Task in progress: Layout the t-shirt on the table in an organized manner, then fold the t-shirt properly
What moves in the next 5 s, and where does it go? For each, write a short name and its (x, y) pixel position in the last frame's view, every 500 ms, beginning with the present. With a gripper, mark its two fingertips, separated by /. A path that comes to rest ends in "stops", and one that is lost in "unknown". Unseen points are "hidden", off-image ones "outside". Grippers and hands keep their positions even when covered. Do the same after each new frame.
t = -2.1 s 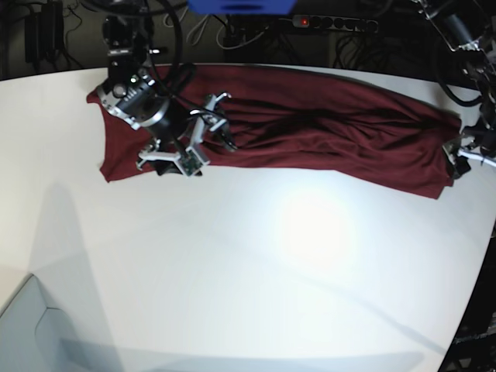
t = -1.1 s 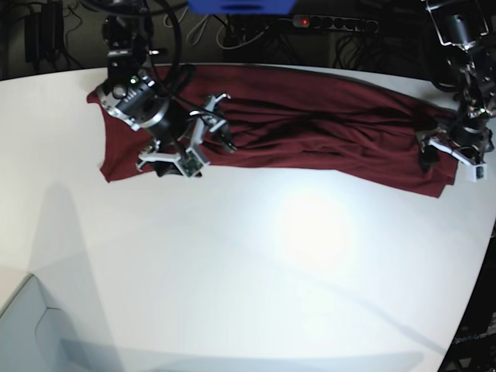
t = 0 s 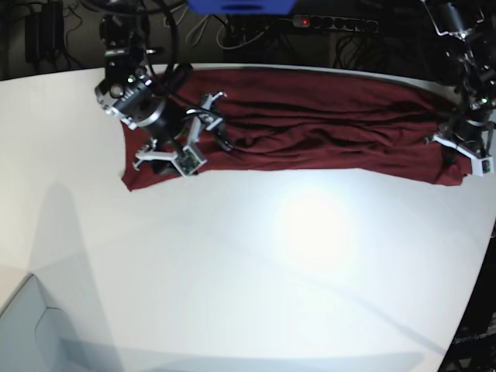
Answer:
dark red t-shirt: (291, 126) (283, 126) (260, 123) (251, 123) (251, 123) (251, 123) (251, 123) (251, 123) (251, 123) (251, 123) (260, 140)
robot's left gripper: (450, 165)/(445, 166) (430, 171)/(423, 171) (346, 166)/(338, 163) (299, 157)/(292, 154) (302, 155)/(282, 145) (276, 163)/(253, 151) (365, 167)/(355, 165) (275, 119)/(275, 119) (293, 140)/(293, 140) (265, 150)/(265, 150) (295, 166)/(295, 166)
robot's right gripper: (227, 150)/(199, 172) (228, 152)/(199, 175) (228, 154)/(199, 176) (228, 153)/(199, 176) (228, 153)/(200, 176) (228, 154)/(200, 176) (213, 163)/(183, 184) (213, 163)/(183, 184) (173, 171)/(141, 186) (168, 167)/(137, 180) (143, 139)/(110, 146)

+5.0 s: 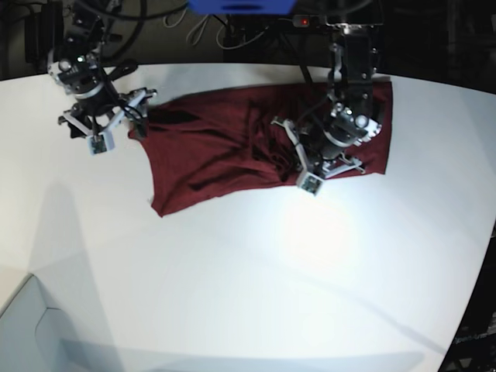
dark red t-shirt: (260, 140) (260, 140) (261, 141) (264, 142) (268, 143) (271, 143) (275, 141) (281, 138) (300, 135) (325, 133) (329, 132)
robot's left gripper: (295, 166)/(295, 166) (295, 174)/(295, 174) (295, 173)/(295, 172) (296, 172)/(296, 171) (296, 171)/(296, 171) (298, 178)/(298, 178) (352, 193)/(352, 193) (421, 142)/(420, 142) (409, 136)/(409, 136) (395, 140)/(395, 140) (401, 125)/(401, 125)
robot's right gripper: (143, 139)/(110, 146) (148, 126)/(115, 133) (162, 133)/(130, 141) (166, 156)/(136, 163) (172, 167)/(142, 172) (181, 169)/(153, 173) (188, 168)/(183, 169) (183, 164)/(180, 165) (222, 174)/(219, 176) (343, 147)/(341, 150) (363, 132)/(362, 135)

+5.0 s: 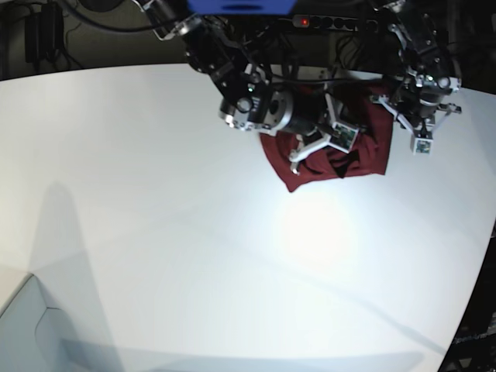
dark red t-shirt: (329, 132) (336, 131) (339, 132) (341, 133) (340, 133) (338, 133) stops
robot's left gripper: (401, 125)/(401, 125) (421, 120)/(421, 120) (405, 116)/(404, 116) (403, 119)/(403, 119) (391, 120)/(391, 120) (402, 118)/(402, 118) (414, 126)/(414, 126) (405, 144)/(395, 143) (402, 138)/(369, 137) (391, 130)/(361, 132) (365, 129)/(344, 129)
robot's right gripper: (363, 132)/(362, 135) (376, 163)/(374, 166) (376, 175)/(375, 178) (407, 158)/(406, 162) (400, 154)/(399, 157) (425, 121)/(418, 154) (380, 174)/(362, 202) (273, 199)/(250, 216) (242, 203)/(218, 217) (241, 197)/(217, 212) (236, 191)/(213, 206)

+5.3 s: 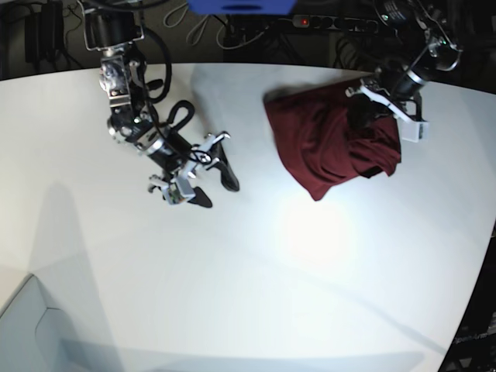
dark red t-shirt: (335, 133) (340, 129) (343, 128) (343, 128) (343, 128) (343, 128) (343, 128) (343, 128) (345, 130) stops
robot's left gripper: (355, 125)/(353, 125) (380, 100)/(378, 100) (377, 81)/(362, 85) (396, 98)/(367, 101) (411, 148)/(382, 155) (411, 147)/(379, 156) (393, 142)/(379, 147) (397, 160)/(396, 160) (415, 167)/(413, 168) (417, 173)/(415, 174) (412, 167)/(411, 168)
robot's right gripper: (236, 192)/(213, 206) (236, 191)/(213, 206) (236, 185)/(213, 199) (236, 184)/(213, 199) (234, 185)/(211, 199) (233, 185)/(210, 199) (231, 185)/(208, 199) stops

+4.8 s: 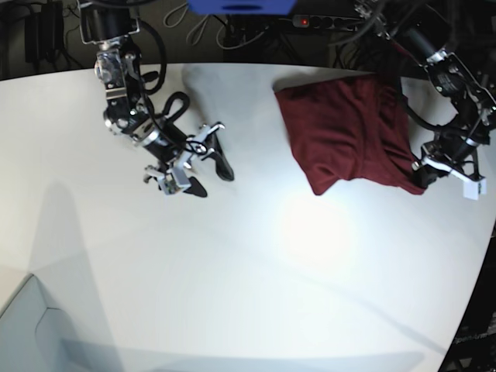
dark red t-shirt: (346, 132) (345, 131) (345, 130) (345, 130) (346, 130) (348, 126) (349, 124) (349, 123) (342, 124) (331, 125) (309, 136)
robot's left gripper: (421, 183)/(420, 184) (415, 165)/(409, 168) (440, 157)/(425, 164) (402, 138)/(387, 144) (402, 119)/(390, 124) (396, 107)/(394, 108) (402, 99)/(387, 105) (416, 110)/(395, 121) (413, 118)/(389, 129) (372, 126)/(355, 129) (341, 146)/(337, 146)
robot's right gripper: (231, 181)/(208, 196) (231, 183)/(208, 197) (231, 182)/(208, 197) (232, 181)/(209, 196) (231, 181)/(208, 196) (231, 181)/(208, 195) (231, 181)/(208, 195) (232, 177)/(209, 192) (232, 177)/(209, 192) (232, 178)/(209, 192) (183, 195)/(159, 205)

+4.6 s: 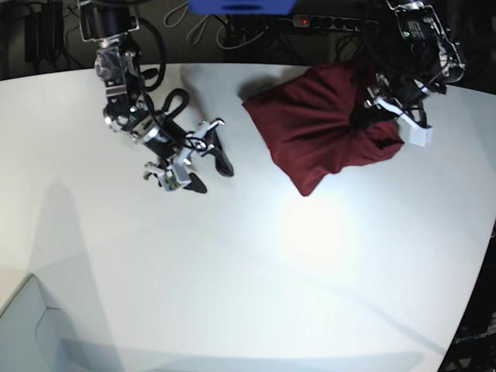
dark red t-shirt: (325, 124) (305, 139) (276, 154) (246, 169) (245, 175) stops
robot's left gripper: (362, 124)/(353, 126) (338, 154)/(334, 153) (296, 214)/(292, 209) (231, 200)/(229, 194) (234, 218)/(231, 197) (229, 270)/(222, 228) (346, 295)/(320, 263) (460, 188)/(460, 188) (437, 94)/(437, 94) (397, 44)/(397, 44) (365, 8)/(365, 8)
robot's right gripper: (230, 177)/(207, 192) (170, 196)/(146, 206) (117, 201)/(93, 205) (86, 185)/(63, 185) (88, 177)/(65, 177) (89, 177)/(65, 177) (90, 173)/(67, 174) (54, 161)/(53, 161) (62, 93)/(61, 93) (79, 39)/(78, 39) (127, 4)/(126, 4)

